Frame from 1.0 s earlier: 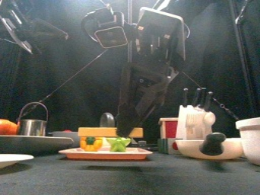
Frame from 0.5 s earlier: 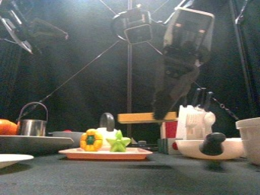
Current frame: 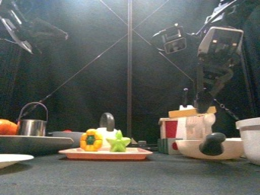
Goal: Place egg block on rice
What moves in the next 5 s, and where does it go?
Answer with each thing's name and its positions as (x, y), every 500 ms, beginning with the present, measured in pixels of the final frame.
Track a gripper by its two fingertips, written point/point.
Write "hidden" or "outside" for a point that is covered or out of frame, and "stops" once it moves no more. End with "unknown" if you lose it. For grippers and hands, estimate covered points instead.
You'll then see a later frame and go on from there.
yellow egg block: (193, 112) (201, 122) (206, 130) (210, 138) (210, 139) stops
right gripper: (201, 113)/(199, 114) (208, 123)/(207, 123) (214, 131)/(212, 132) (217, 140)/(215, 140) (218, 140)/(215, 140) (218, 140)/(216, 140) (217, 140)/(215, 140) (217, 141)/(214, 141) (217, 141)/(214, 141) (217, 140)/(212, 139) (213, 134)/(206, 134)

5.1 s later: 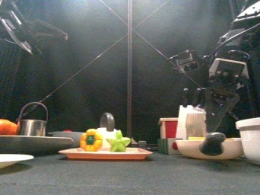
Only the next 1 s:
right gripper: (211, 133)/(205, 133) (204, 133)/(199, 134) (200, 138)/(197, 138)

